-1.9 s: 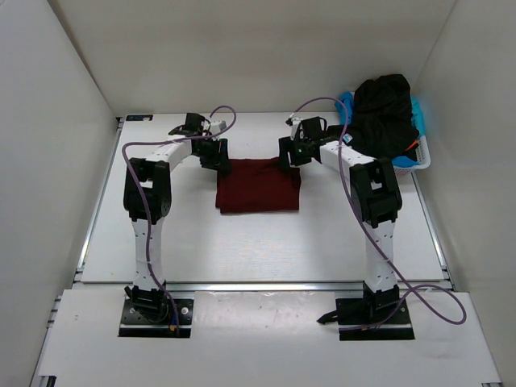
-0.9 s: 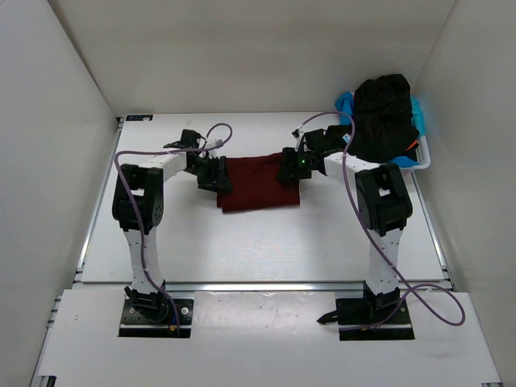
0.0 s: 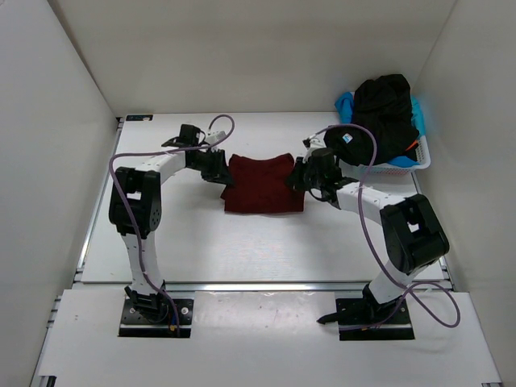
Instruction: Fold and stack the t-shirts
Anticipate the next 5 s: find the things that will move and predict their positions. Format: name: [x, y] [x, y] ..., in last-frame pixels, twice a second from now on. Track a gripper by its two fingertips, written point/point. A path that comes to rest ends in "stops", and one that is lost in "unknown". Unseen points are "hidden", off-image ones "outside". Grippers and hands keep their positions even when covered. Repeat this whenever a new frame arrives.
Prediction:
dark red t-shirt: [263, 185] [268, 189] [268, 189] [268, 189] [268, 189] [232, 171] [188, 150] [164, 147] [141, 144] stops
robot's left gripper: [231, 184]/[234, 183] [228, 188]/[234, 188] [221, 189]/[239, 189] [234, 194]/[245, 194] [239, 197]/[240, 197] [206, 169]/[207, 169] [158, 152]/[159, 152] [118, 150]/[119, 150] [95, 135]/[117, 140] [140, 133]/[160, 140] [188, 147]/[208, 154]
robot's right gripper: [286, 180]/[288, 180] [297, 187]/[301, 188] [296, 187]/[309, 190] [307, 167]/[309, 167] [294, 161]/[295, 161] [292, 155]/[293, 155] [288, 154]/[290, 154] [286, 159]/[288, 159] [286, 158]/[287, 158] [280, 162]/[281, 162] [285, 168]/[287, 168]

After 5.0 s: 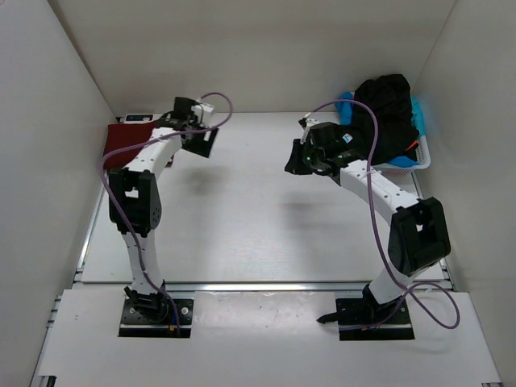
black t-shirt: [376, 123] [376, 123] [376, 123] [376, 123] [376, 123] [376, 123] [376, 123] [376, 121] [388, 89] [355, 75] [292, 130]
robot's left gripper: [189, 147]/[208, 154] [224, 197]/[239, 207] [223, 209]/[239, 222] [198, 219]/[213, 230] [187, 165]/[204, 172] [205, 176]/[223, 183] [205, 176]/[222, 182] [204, 173]/[222, 179] [207, 170]/[225, 176] [197, 158]/[216, 163] [175, 154]/[196, 156]
robot's right gripper: [285, 168]/[287, 168] [299, 174]/[302, 175] [330, 190]/[334, 191] [339, 195]/[345, 195] [342, 171]/[347, 171] [372, 134]/[389, 141] [359, 138]/[375, 142] [368, 136]/[370, 137] [388, 64]/[391, 64] [343, 40]/[345, 39] [297, 28]/[299, 27]

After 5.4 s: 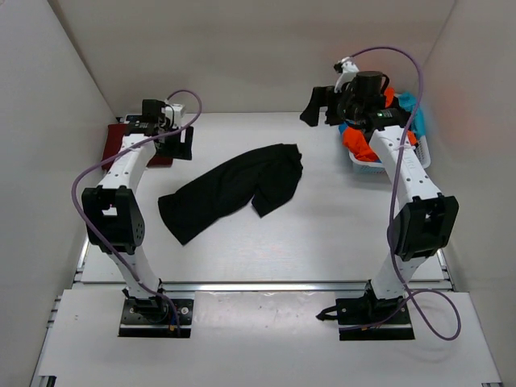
black t-shirt: [232, 188] [232, 188] [232, 188] [233, 188] [237, 186] [241, 185] [249, 179] [256, 172] [261, 158] [265, 137] [261, 151]
robot's left gripper: [170, 155]/[191, 158] [173, 217]/[189, 224] [161, 223]/[178, 233] [168, 229]/[181, 238] [176, 230]/[192, 241] [180, 234]/[180, 234] [168, 195]/[168, 195] [135, 146]/[135, 146] [129, 135]/[129, 135] [174, 92]/[174, 92] [175, 132]/[175, 132]
robot's right gripper: [300, 115]/[324, 112] [264, 186]/[286, 178] [266, 193]/[287, 189] [273, 193]/[278, 193] [277, 187]/[278, 186] [286, 168]/[288, 167] [315, 145]/[317, 145] [344, 119]/[346, 118] [370, 115]/[372, 114] [349, 67]/[351, 67] [345, 128]/[347, 128]

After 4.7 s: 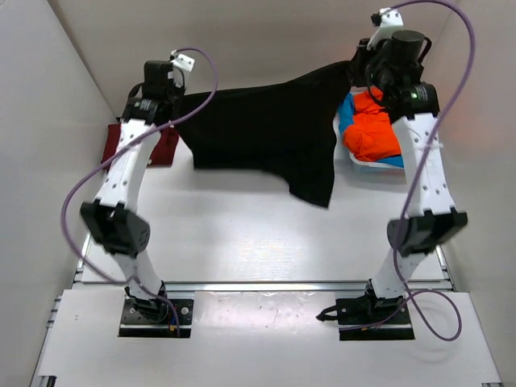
black t-shirt: [266, 129] [258, 164] [249, 199] [248, 201] [248, 198] [247, 198] [246, 198] [246, 198] [247, 200] [249, 208] [250, 215]
robot's left gripper: [168, 104]/[168, 104] [177, 179]/[177, 179] [166, 230]/[166, 230] [161, 227]/[161, 227] [163, 219]/[163, 219] [151, 202]/[171, 215] [142, 221]/[165, 221] [148, 230]/[164, 226] [165, 230]/[165, 230] [159, 247]/[159, 247] [141, 247]/[156, 248]
robot's right gripper: [347, 67]/[349, 67] [330, 187]/[332, 187] [318, 237]/[319, 236] [319, 217]/[321, 217] [308, 200]/[310, 200] [301, 200]/[317, 196] [317, 210]/[338, 211] [316, 228]/[335, 232] [325, 232]/[327, 233] [337, 240]/[339, 241] [339, 218]/[344, 220]

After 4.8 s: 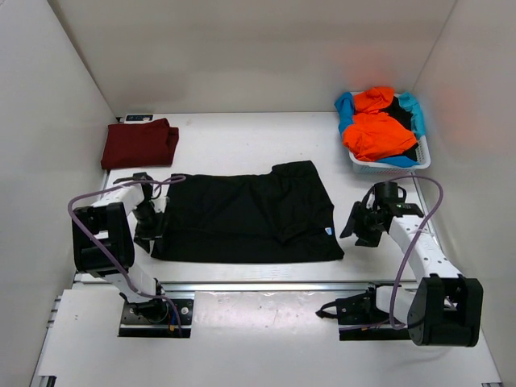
robot's left gripper: [150, 251]/[162, 251] [137, 218]/[149, 221] [178, 238]/[186, 242] [176, 244]/[184, 247] stops
robot's right gripper: [342, 236]/[356, 243] [307, 228]/[309, 228] [301, 238]/[302, 238] [294, 226]/[296, 226] [285, 205]/[286, 205] [302, 220]/[304, 219] [303, 237]/[304, 236] [301, 228]/[303, 227] [296, 224]/[297, 223] [286, 213]/[288, 212] [278, 197]/[279, 197]

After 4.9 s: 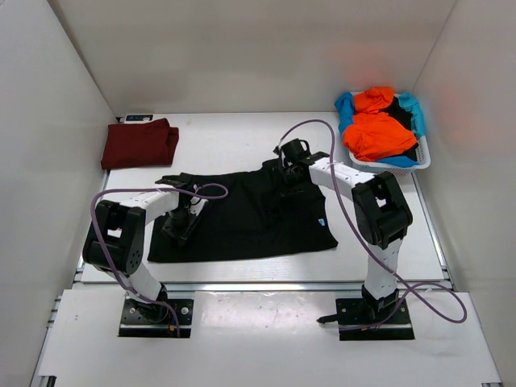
robot's left gripper: [173, 243]/[181, 247] [172, 236]/[180, 240] [169, 234]/[179, 237] [165, 233]/[181, 238] [157, 211]/[178, 225] [128, 238]/[154, 236] [153, 248]/[172, 245] [164, 249]/[164, 249] [159, 243]/[171, 242] [146, 203]/[171, 206] [161, 203]/[183, 201]
robot's right gripper: [278, 199]/[279, 199] [288, 209]/[289, 209] [268, 221]/[269, 221] [259, 197]/[271, 195] [313, 215]/[339, 221] [315, 232]/[340, 243] [317, 230]/[336, 240] [331, 246]/[333, 247] [330, 236]/[352, 250] [305, 164]/[333, 169] [299, 144]/[325, 150]

